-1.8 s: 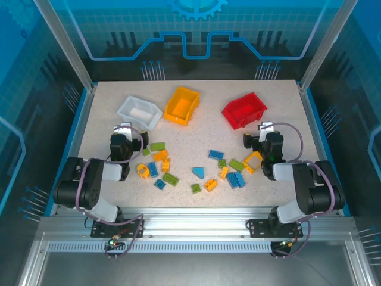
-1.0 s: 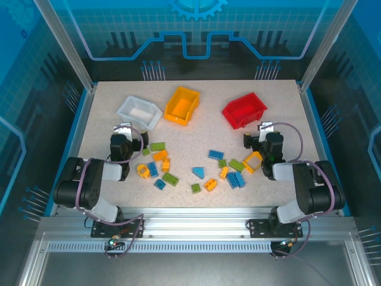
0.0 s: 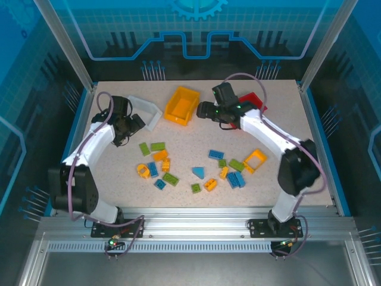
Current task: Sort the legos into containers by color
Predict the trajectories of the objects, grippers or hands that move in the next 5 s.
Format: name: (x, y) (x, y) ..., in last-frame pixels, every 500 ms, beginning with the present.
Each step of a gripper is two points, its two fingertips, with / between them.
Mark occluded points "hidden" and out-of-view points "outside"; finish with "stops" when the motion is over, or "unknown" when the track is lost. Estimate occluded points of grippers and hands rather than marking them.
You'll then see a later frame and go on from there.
white bin: (140, 113) (139, 113) (138, 112) (138, 112) (138, 113) (139, 113) (151, 112) (168, 115) (175, 118) stops
yellow bin: (182, 105) (184, 106) (187, 107) (190, 109) (194, 110) (198, 111) (201, 115) (203, 117) stops
robot's left gripper: (122, 138)/(139, 126) (127, 132)/(140, 121) (131, 125)/(138, 120) (137, 121)/(138, 120) (123, 124)/(134, 114) (132, 129)/(137, 120) (137, 120)/(138, 119) (161, 118)/(162, 118) (162, 120)/(163, 120) (155, 121)/(169, 120) (163, 115)/(182, 112)
robot's right gripper: (201, 111)/(216, 115) (186, 107)/(198, 110) (192, 111)/(196, 112) (210, 120)/(212, 120) (212, 115)/(215, 115) (209, 115)/(212, 115) (211, 119)/(214, 119) (215, 121)/(217, 121) (215, 123)/(218, 123) (219, 116)/(232, 117) (254, 111)/(266, 118)

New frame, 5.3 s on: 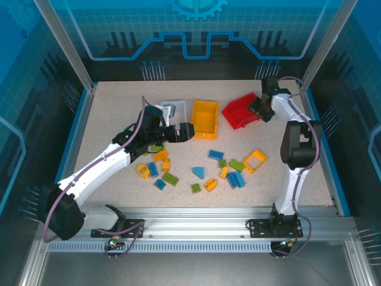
red bin: (244, 111) (242, 120) (237, 125) stops
orange lego window frame: (254, 161) (254, 161) (254, 161) (254, 161) (254, 161) (255, 161) (256, 159) (255, 153) (242, 131) (235, 120) (235, 123)
robot's left gripper: (175, 130)/(193, 129) (174, 138)/(191, 138) (175, 145)/(192, 144) (182, 151)/(199, 152) (202, 163)/(219, 170) (210, 169)/(227, 177) (210, 167)/(228, 175) (202, 157)/(222, 166) (192, 133)/(216, 140) (195, 136)/(218, 143) (208, 134)/(231, 142)
robot's right gripper: (251, 112)/(260, 118) (256, 116)/(258, 117) (248, 119)/(250, 119) (242, 117)/(251, 119) (265, 131)/(274, 137) (258, 160)/(264, 165) (260, 163)/(262, 165) (264, 150)/(264, 150) (249, 113)/(249, 113) (238, 118)/(239, 118) (235, 120)/(241, 121)

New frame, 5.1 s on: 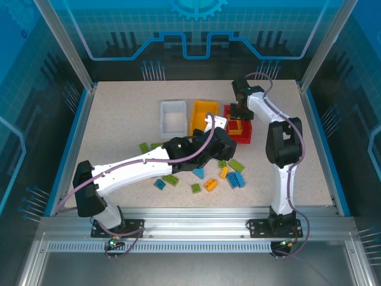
green lego brick: (145, 149) (145, 149) (145, 149) (145, 149) (144, 150) (152, 138) (167, 125) (173, 126) stops
robot's left gripper: (207, 135)/(230, 142) (160, 144)/(182, 142) (130, 154)/(147, 144) (136, 151)/(148, 144) (139, 151)/(146, 147) (140, 145)/(146, 142) (169, 114)/(176, 113) (168, 125)/(180, 124) (164, 123)/(180, 120) (167, 143)/(184, 140) (166, 147)/(182, 144)
robot's right gripper: (235, 118)/(242, 119) (222, 110)/(234, 110) (176, 163)/(189, 154) (171, 165)/(184, 157) (171, 165)/(184, 157) (175, 161)/(187, 154) (201, 140)/(215, 138) (217, 147)/(233, 148) (210, 153)/(224, 146) (210, 158)/(221, 148) (215, 156)/(219, 152)

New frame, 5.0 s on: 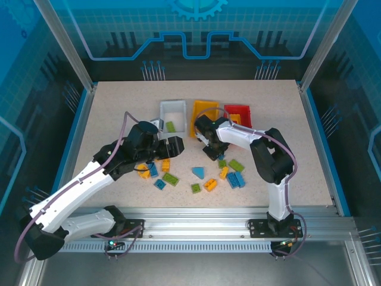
blue lego brick: (217, 155) (214, 147) hidden (204, 123) hidden (203, 122) stops
green lego brick: hidden hidden hidden hidden (158, 147) (158, 147) (158, 147) (158, 143) (158, 126) (174, 118) (179, 123)
robot's left gripper: (166, 147)/(182, 144) (165, 146)/(181, 143) (166, 145)/(182, 141) (157, 153)/(174, 149) (143, 157)/(153, 144) (150, 157)/(153, 142) (153, 154)/(155, 142) (152, 150)/(153, 144) (154, 121)/(157, 116) (169, 115)/(176, 112) (166, 120)/(179, 116)
robot's right gripper: (215, 156)/(219, 152) (206, 136)/(211, 133) (201, 123)/(207, 121) (200, 123)/(210, 121) (180, 132)/(193, 127) (176, 150)/(186, 143) (176, 152)/(186, 145) (177, 153)/(188, 146) (187, 149)/(199, 143) (194, 140)/(208, 137) (207, 147)/(221, 148)

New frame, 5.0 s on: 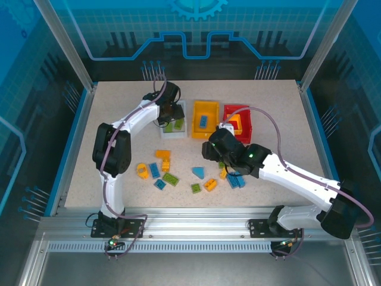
small orange lego: (224, 173) (224, 173) (224, 173) (223, 172) (228, 154) (235, 127) (234, 122) stops
robot's left gripper: (166, 120)/(179, 116) (185, 133)/(200, 133) (187, 154)/(201, 156) (186, 153)/(201, 156) (189, 154)/(204, 156) (206, 146)/(221, 147) (205, 149)/(219, 150) (187, 161)/(204, 161) (191, 170)/(210, 170) (191, 173)/(205, 174) (193, 169)/(202, 170)
robot's right gripper: (207, 147)/(220, 147) (222, 165)/(233, 168) (221, 168)/(229, 170) (222, 169)/(226, 170) (225, 153)/(229, 154) (236, 122)/(240, 123) (230, 119)/(240, 120) (226, 119)/(240, 119) (222, 165)/(235, 162) stops

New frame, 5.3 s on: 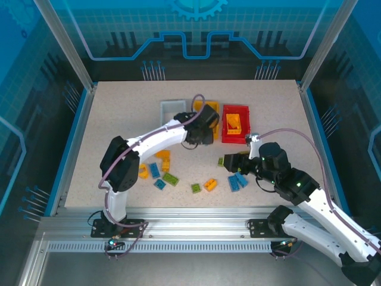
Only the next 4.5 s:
orange lego brick: (210, 185) (210, 185) (210, 185) (210, 185) (210, 185) (211, 187) hidden hidden (236, 131) (239, 134)
robot's left gripper: (198, 140)/(207, 140) (202, 122)/(212, 122) (198, 119)/(212, 117) (179, 140)/(194, 139) (160, 166)/(174, 164) (161, 168)/(175, 167) (165, 167)/(178, 167) (184, 147)/(198, 146) (190, 146)/(204, 145) (175, 161)/(192, 160)
robot's right gripper: (225, 156)/(238, 154) (223, 145)/(237, 143) (224, 146)/(238, 145) (224, 159)/(238, 157) (211, 182)/(223, 183) (207, 184)/(217, 190) (212, 182)/(214, 183) (236, 124)/(240, 126) (232, 131)/(240, 133) (233, 116)/(245, 119)

